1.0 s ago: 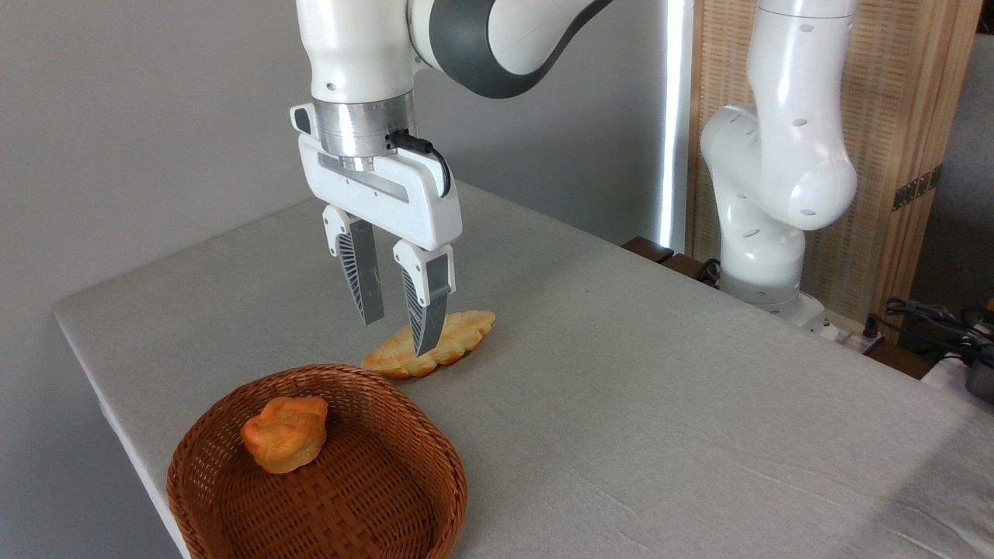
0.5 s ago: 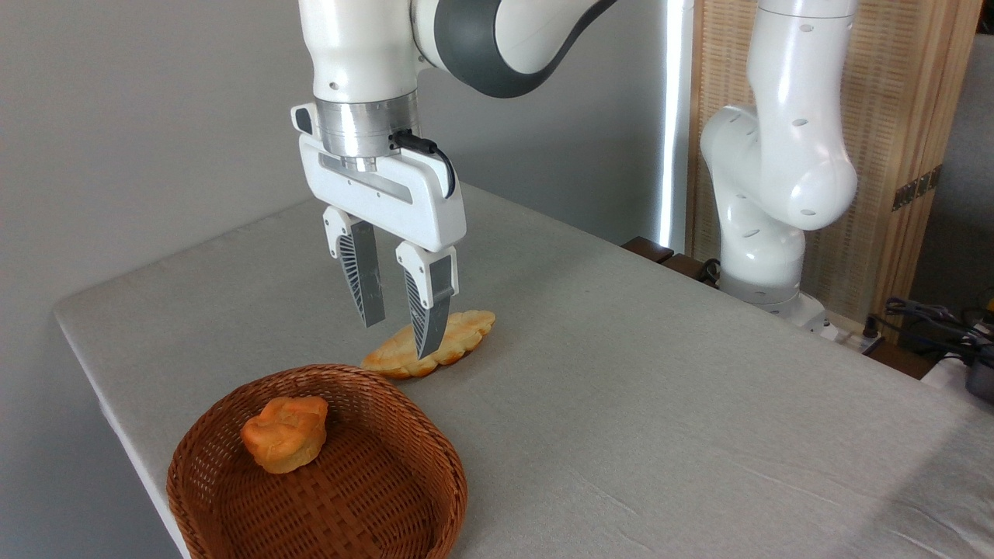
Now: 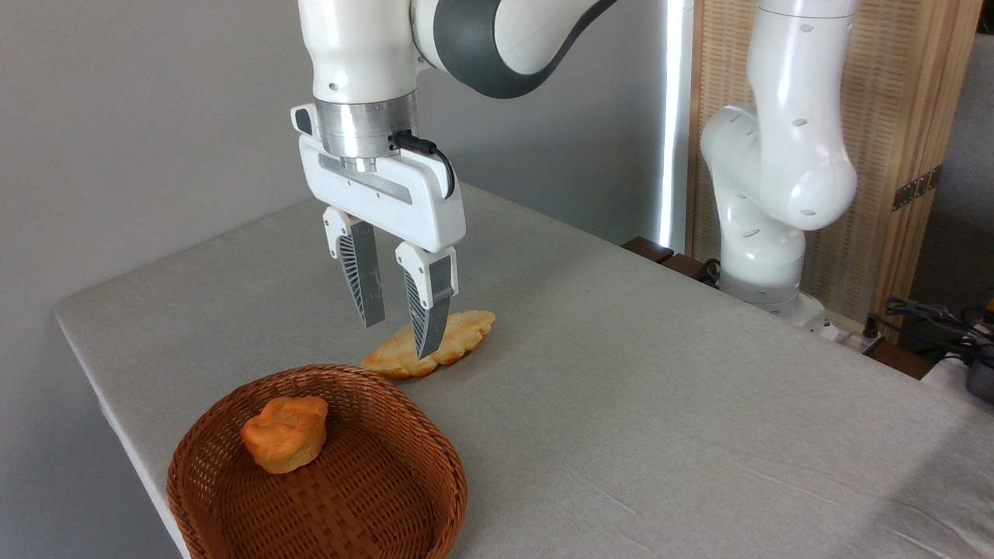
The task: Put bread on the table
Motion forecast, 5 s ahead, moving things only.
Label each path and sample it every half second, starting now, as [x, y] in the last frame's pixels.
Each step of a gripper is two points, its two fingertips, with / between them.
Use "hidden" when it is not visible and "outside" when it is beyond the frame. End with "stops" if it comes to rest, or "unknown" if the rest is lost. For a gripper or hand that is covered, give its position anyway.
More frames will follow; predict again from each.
robot gripper: [376, 325]/[426, 357] [376, 325]/[426, 357] [348, 335]/[398, 371] [290, 356]/[335, 399] [270, 383]/[312, 426] [266, 393]/[305, 437] [272, 407]/[309, 450] [272, 411]/[308, 455] [275, 415]/[306, 452] [276, 416]/[303, 450] [275, 415]/[297, 446]

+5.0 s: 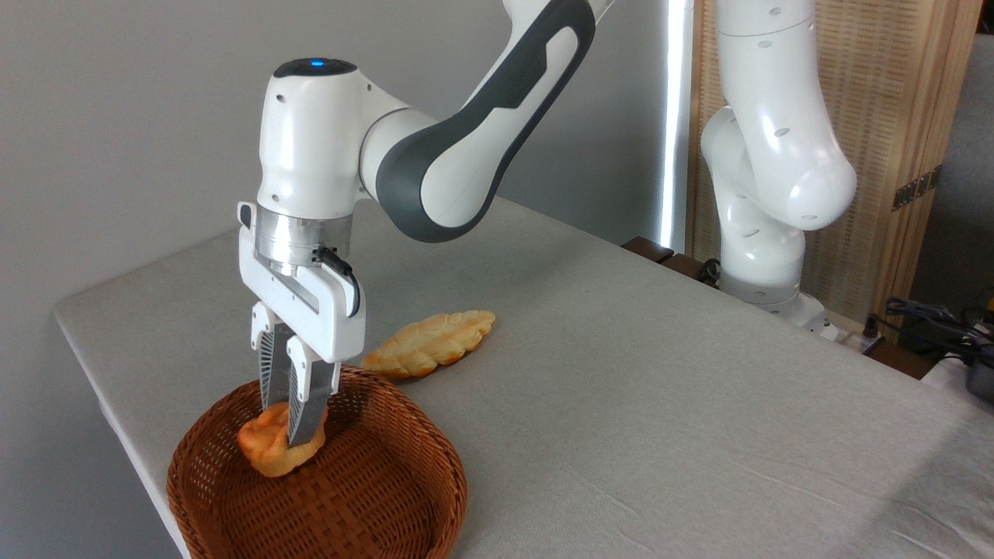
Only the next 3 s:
round orange bread roll: [281, 436] [273, 396] [373, 346] [454, 346] [473, 377] [483, 388] [483, 388]
robot gripper: [275, 415]/[297, 446] [267, 371]/[294, 402] [364, 321]/[397, 349] [438, 321]/[473, 351] [453, 352]/[489, 383] [435, 345]/[481, 388] [391, 329]/[435, 373]

